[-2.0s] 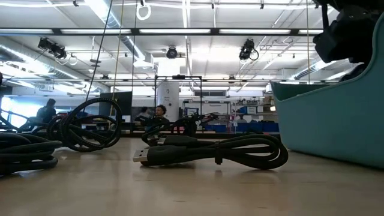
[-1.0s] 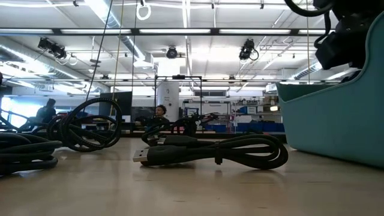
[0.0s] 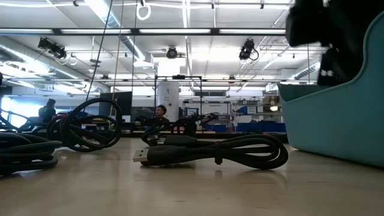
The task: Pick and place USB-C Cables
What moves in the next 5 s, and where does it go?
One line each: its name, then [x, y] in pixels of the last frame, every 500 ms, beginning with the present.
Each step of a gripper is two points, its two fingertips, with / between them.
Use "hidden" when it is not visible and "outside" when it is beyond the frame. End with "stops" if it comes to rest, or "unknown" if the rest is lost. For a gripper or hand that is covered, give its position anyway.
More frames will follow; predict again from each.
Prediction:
robot's left gripper: outside outside outside [151, 19]/[151, 16] [163, 37]/[161, 33] [190, 38]/[178, 15] [185, 117]/[170, 112] [189, 140]/[176, 137] [188, 167]/[177, 170] [187, 166]/[184, 166] [199, 58]/[200, 52]
robot's right gripper: [359, 45]/[349, 73] [273, 18]/[270, 33] [296, 59]/[294, 66] [246, 21]/[245, 35] outside outside outside outside outside stops

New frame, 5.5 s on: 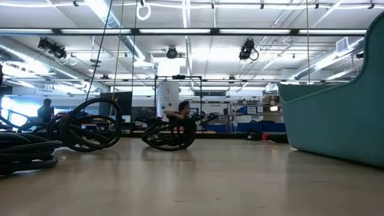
bundled black USB-A to USB-C cable: hidden hidden hidden hidden hidden hidden [242, 2] [313, 6] [357, 17] [359, 39] hidden
robot's right gripper: outside outside outside outside outside outside outside outside [338, 27]/[337, 29] [337, 45]/[335, 47] outside/[381, 81]

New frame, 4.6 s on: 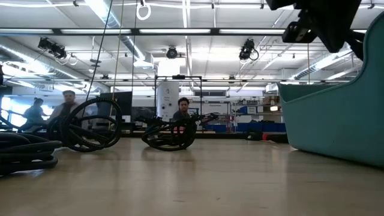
robot's left gripper: outside outside outside outside outside outside outside [165, 22]/[170, 16] [158, 52]/[163, 49] [168, 97]/[171, 96] [168, 120]/[170, 119]
robot's right gripper: [343, 44]/[341, 46] outside/[382, 89] [380, 117]/[377, 118] [357, 122]/[355, 123] [360, 121]/[346, 125] [361, 119]/[349, 122] [302, 65]/[294, 71] [258, 24]/[255, 29] outside outside outside

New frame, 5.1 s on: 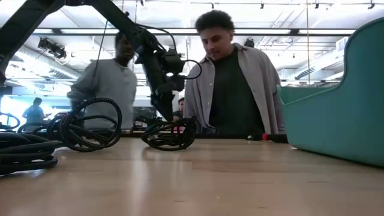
small black USB cable: hidden hidden hidden hidden [192, 137] [192, 137] [192, 137] [192, 137] [192, 137] [191, 137] [192, 122]
robot's left gripper: [171, 121]/[173, 119] [176, 127]/[180, 125] [172, 140]/[177, 139] [176, 139]/[177, 138] [197, 116]/[201, 114] [193, 116]/[192, 116] [187, 131]/[186, 132] [185, 135]/[184, 135] [178, 142]/[177, 142] [177, 142]/[177, 142] [180, 125]/[180, 125]

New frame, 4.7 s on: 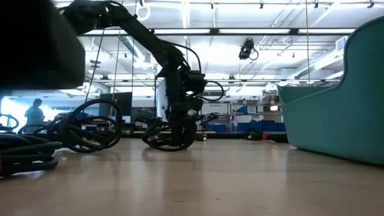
small black USB cable: [191, 136] [192, 112] [205, 54] hidden hidden hidden hidden hidden hidden hidden hidden
robot's left gripper: [177, 141]/[177, 141] [186, 112]/[186, 112] [200, 58]/[200, 57] outside outside outside outside outside outside stops

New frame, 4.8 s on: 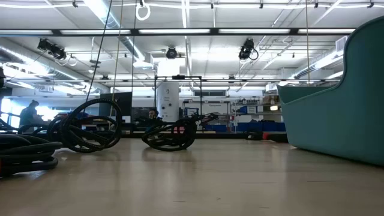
small black USB cable: hidden hidden [322, 56] [329, 75] [318, 61] hidden hidden hidden hidden hidden hidden
robot's right gripper: outside [319, 15]/[321, 20] [321, 44]/[323, 48] [326, 67]/[330, 71] [315, 51]/[319, 55] [318, 48]/[323, 51] [373, 65]/[380, 66] outside [360, 50]/[359, 52] [364, 71]/[358, 74] [349, 88]/[344, 90]

